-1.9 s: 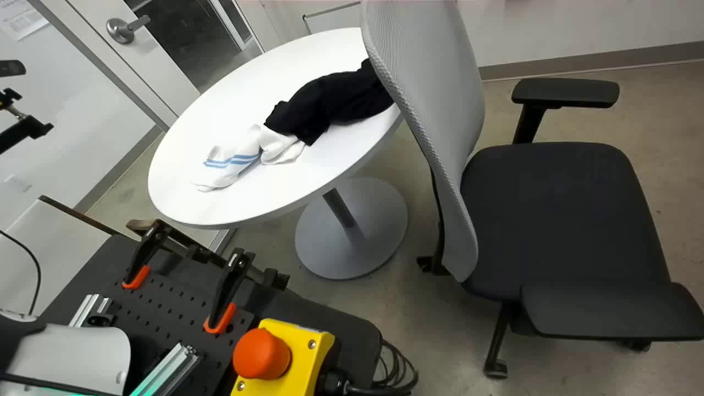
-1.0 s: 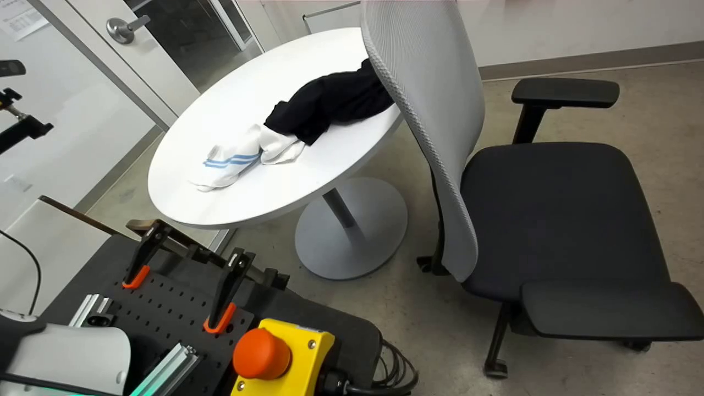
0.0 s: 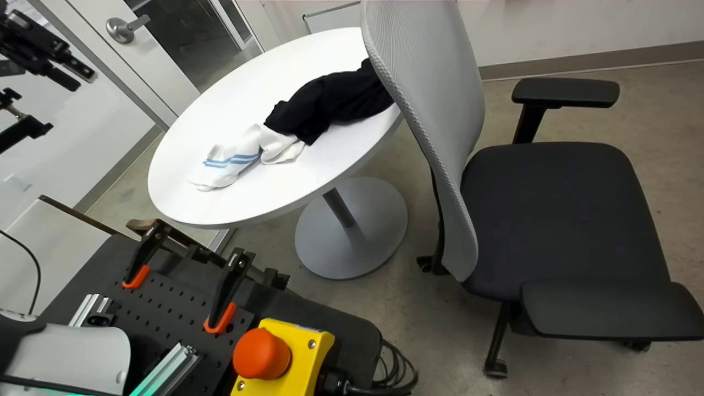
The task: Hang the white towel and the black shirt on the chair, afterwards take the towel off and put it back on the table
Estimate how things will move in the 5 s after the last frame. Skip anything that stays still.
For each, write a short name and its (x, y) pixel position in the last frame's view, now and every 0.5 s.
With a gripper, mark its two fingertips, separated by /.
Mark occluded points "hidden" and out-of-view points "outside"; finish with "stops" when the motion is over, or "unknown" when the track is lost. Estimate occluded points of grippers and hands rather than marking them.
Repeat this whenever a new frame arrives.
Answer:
white towel with blue stripes: (249, 154) (249, 154) (249, 154) (249, 154) (249, 154) (249, 154) (250, 153) (242, 151) (229, 134) (211, 102) (205, 66)
gripper: (95, 78)/(79, 86) (143, 105)/(126, 107) (171, 131)/(154, 132) (192, 154)/(176, 157) (209, 164)/(195, 168) (218, 169)/(209, 172) (215, 167)/(213, 167) (211, 157)/(209, 157) (188, 120)/(186, 121) (161, 48)/(159, 49) outside

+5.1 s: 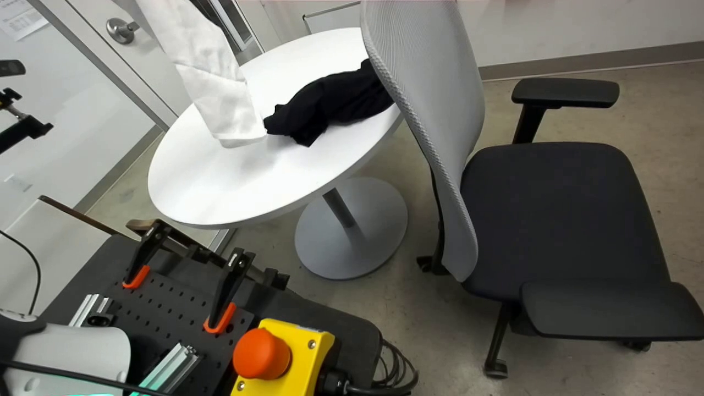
white towel with blue stripes: (205, 62) (196, 39) (239, 41) (281, 50) (312, 68) (327, 66) (330, 54) (351, 30) (366, 17) (382, 23) (400, 64)

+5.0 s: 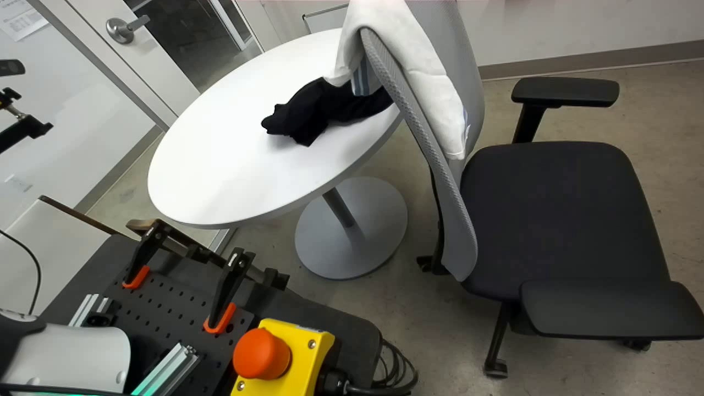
gripper: outside outside outside (163, 2)/(152, 3) (195, 16)/(176, 26) (212, 32)/(190, 44) (232, 28)/(208, 43) (240, 37)/(215, 52) (258, 57)/(232, 71) (272, 60)/(245, 76) (278, 78)/(252, 94)

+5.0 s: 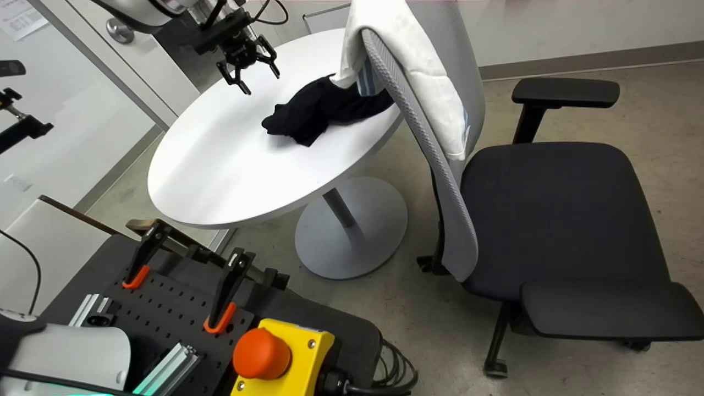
black shirt: (329, 103) (329, 103) (329, 103) (330, 103) (331, 103) (324, 96) (315, 86) (310, 73) (309, 56) (305, 34) (315, 21)
gripper: (278, 78)/(252, 94) (282, 90)/(258, 106) (291, 94)/(268, 110) (295, 105)/(280, 115) (291, 109)/(289, 110) (285, 89)/(284, 89) (259, 30)/(259, 30) outside outside outside outside

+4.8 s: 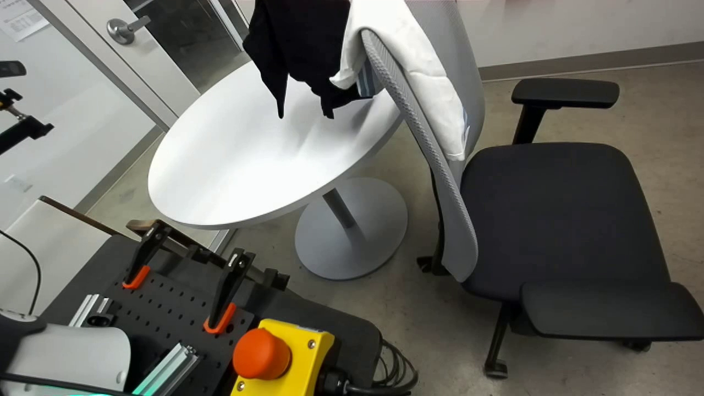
black shirt: (307, 29) (326, 10) (338, 8) (348, 12) (364, 18) (378, 20) (401, 40) (414, 56) stops

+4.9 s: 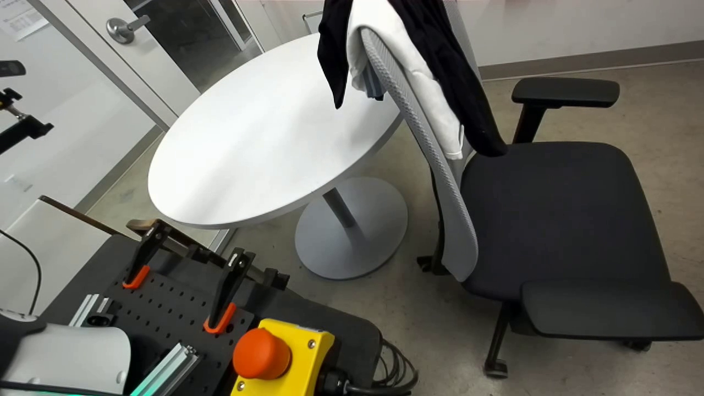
gripper: outside outside outside/(357, 8) outside/(361, 33) outside/(350, 14) outside/(343, 24) (388, 12)/(353, 33) (374, 27)/(363, 34) (374, 26)/(362, 33) stops

